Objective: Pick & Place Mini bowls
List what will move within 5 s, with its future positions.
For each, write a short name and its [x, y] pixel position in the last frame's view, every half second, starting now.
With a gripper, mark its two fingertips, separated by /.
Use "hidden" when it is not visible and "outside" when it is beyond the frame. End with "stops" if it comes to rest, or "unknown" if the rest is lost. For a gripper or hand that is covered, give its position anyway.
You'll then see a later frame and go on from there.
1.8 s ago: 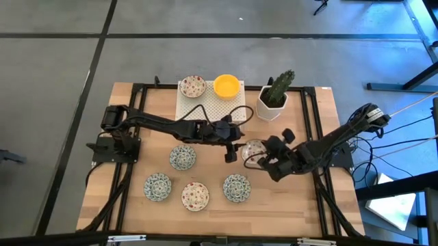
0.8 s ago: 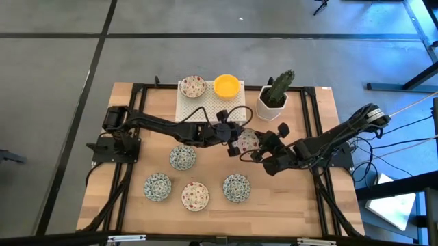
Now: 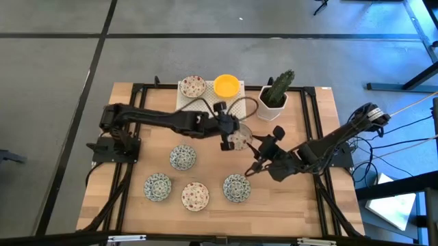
red floral mini bowl: [239, 137] [209, 90] [195, 85] stops
robot's left gripper: [237, 123]/[237, 123] [199, 77]/[199, 77] [187, 76]/[187, 77] [186, 77]/[187, 77] [181, 75]/[186, 78] [177, 75]/[182, 79] [202, 116]/[203, 122] [205, 135]/[206, 142] [201, 130]/[202, 132] [205, 143]/[205, 144] [205, 146]/[205, 146]
robot's right gripper: [248, 143]/[252, 136] [253, 145]/[259, 137] [252, 147]/[258, 139] [252, 147]/[258, 139] [252, 147]/[257, 139] [251, 144]/[256, 136] [239, 144]/[244, 136] [237, 144]/[241, 135] [239, 129]/[244, 121] [233, 128]/[233, 127] [234, 122]/[235, 120]

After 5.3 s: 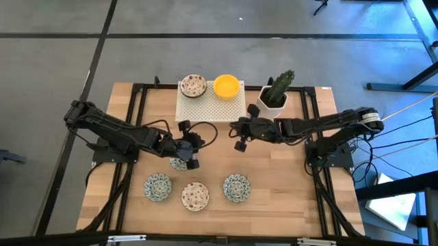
red floral mini bowl: [195, 196] [195, 196] [195, 196] [195, 196] [195, 196] [195, 196] [196, 195] [198, 194] [199, 193] [200, 195] [203, 187]
robot's left gripper: [205, 142]/[205, 142] [208, 146]/[208, 146] [208, 162]/[208, 164] [206, 183]/[204, 189] [202, 183]/[200, 190] [200, 182]/[200, 183] [202, 180]/[202, 181] [203, 180]/[203, 180] [203, 179]/[203, 180] [205, 181]/[205, 181] [206, 175]/[206, 176]
robot's right gripper: [230, 124]/[230, 123] [226, 131]/[227, 130] [231, 142]/[231, 141] [234, 146]/[234, 142] [231, 147]/[232, 142] [231, 147]/[232, 142] [231, 148]/[232, 143] stops

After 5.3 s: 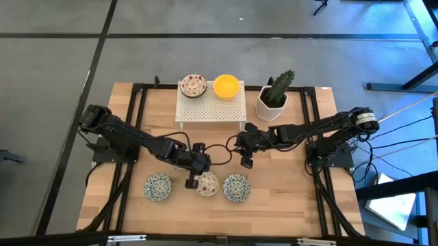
red floral mini bowl: [205, 183] [209, 182] [213, 181] [215, 180] [213, 181] [212, 174] [208, 146] [203, 113] [200, 98] [196, 82] [201, 85]
robot's left gripper: [209, 170]/[209, 170] [212, 166]/[212, 166] [212, 167]/[212, 167] [215, 167]/[215, 167] [214, 168]/[214, 168] [213, 165]/[213, 165] [205, 135]/[205, 135] [193, 102]/[193, 102] [189, 88]/[190, 88] [185, 75]/[185, 75] [191, 78]/[191, 78]

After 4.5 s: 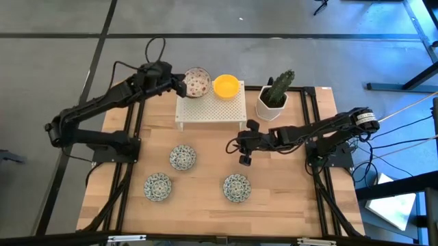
robot's left gripper: [185, 75]/[185, 75] [191, 78]/[191, 78] [193, 78]/[193, 78] [189, 74]/[189, 74] [188, 74]/[189, 74] [189, 84]/[189, 85] [182, 73]/[182, 73] [178, 74]/[180, 75] [181, 99]/[183, 104] [176, 138]/[177, 143] [197, 164]/[195, 172]
robot's right gripper: [233, 144]/[235, 139] [233, 144]/[235, 139] [234, 144]/[235, 139] [234, 145]/[236, 140] [239, 138]/[241, 133] [239, 138]/[242, 134] [239, 138]/[241, 134] [239, 139]/[241, 134] [240, 139]/[242, 134] [235, 140]/[237, 135] [235, 141]/[237, 136]

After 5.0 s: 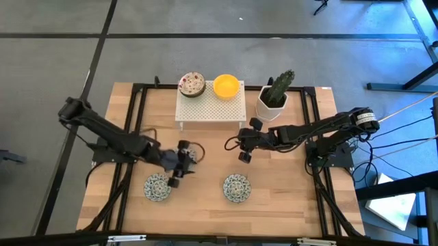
blue-green patterned mini bowl: [183, 157] [183, 157] [183, 157] [182, 154] [194, 138] [205, 122] [208, 110] stops
robot's left gripper: [197, 164]/[195, 172] [191, 162]/[190, 172] [184, 165]/[185, 172] [184, 165]/[184, 166] [190, 160]/[190, 161] [205, 134]/[205, 135] [210, 119]/[210, 120] [209, 118]/[209, 119] [210, 117]/[210, 121] [206, 110]/[206, 118] [171, 155]/[170, 164]

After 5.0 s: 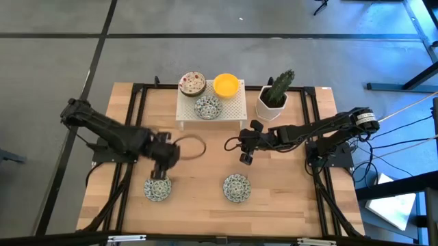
blue-green patterned mini bowl: [157, 187] [157, 187] [159, 186] [167, 181] [185, 160] [200, 128] [205, 108] [207, 104] stops
robot's left gripper: [171, 155]/[170, 164] [162, 169]/[161, 177] [156, 171]/[156, 174] [169, 171]/[169, 171] [183, 143]/[183, 143] [193, 121]/[193, 121] [195, 95]/[195, 95] [199, 97]/[199, 98] [199, 98]/[200, 99] [197, 96]/[200, 98] [215, 141]/[214, 146]

